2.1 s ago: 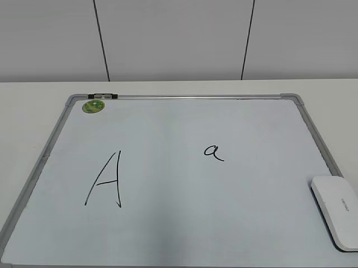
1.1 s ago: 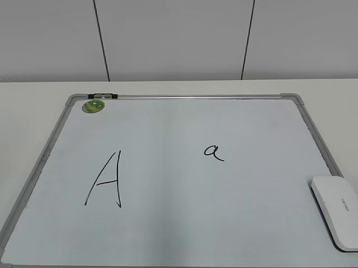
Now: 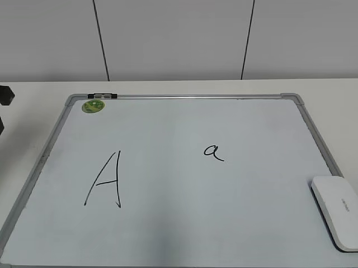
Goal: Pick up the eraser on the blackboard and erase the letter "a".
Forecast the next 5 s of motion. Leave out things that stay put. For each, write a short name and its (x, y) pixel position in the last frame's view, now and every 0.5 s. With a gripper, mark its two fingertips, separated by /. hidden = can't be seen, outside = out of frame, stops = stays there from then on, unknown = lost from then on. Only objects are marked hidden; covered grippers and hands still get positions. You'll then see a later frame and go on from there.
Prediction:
robot's left gripper: outside/(10, 120) (28, 136)/(42, 137) (39, 156)/(52, 157) (46, 158)/(53, 158) (47, 157)/(49, 157) stops
robot's right gripper: outside outside outside outside outside outside outside (333, 213)/outside (328, 205)/outside (325, 213)/outside (323, 224)/outside

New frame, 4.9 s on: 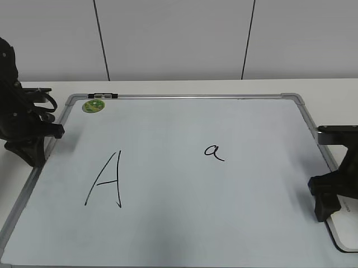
white board eraser: (341, 213) (340, 207) (327, 181) (267, 156) (238, 153) (210, 152) (183, 160) (215, 116) (303, 136) (330, 163) (328, 166)
robot's right gripper: (322, 223)/outside (326, 224)/(357, 221) (309, 182)/(341, 181) (241, 157)/(266, 152) (223, 151)/(246, 147) (189, 163)/(212, 158) (164, 166)/(188, 163) (196, 118)/(221, 113) (285, 142)/(314, 139) (318, 163)/(348, 164) (311, 170)/(339, 172)

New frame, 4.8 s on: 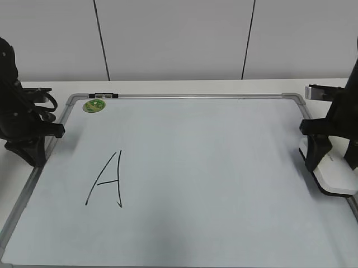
white board eraser: (329, 166) (327, 165) (325, 164) (323, 163) stops
robot's left gripper: (49, 158)/(52, 158) (49, 158)/(52, 158) (49, 158)/(53, 157) (49, 158)/(53, 157) (49, 158)/(53, 157) (19, 139)/(53, 140) (0, 119)/(32, 121) outside/(1, 112) outside outside outside
robot's right gripper: (312, 171)/(340, 173) (310, 170)/(338, 172) (308, 168)/(335, 168) (306, 166)/(333, 166) (301, 148)/(335, 149) (307, 146)/(341, 148) (313, 128)/(343, 130) (318, 134)/(351, 136) (354, 158)/outside outside outside

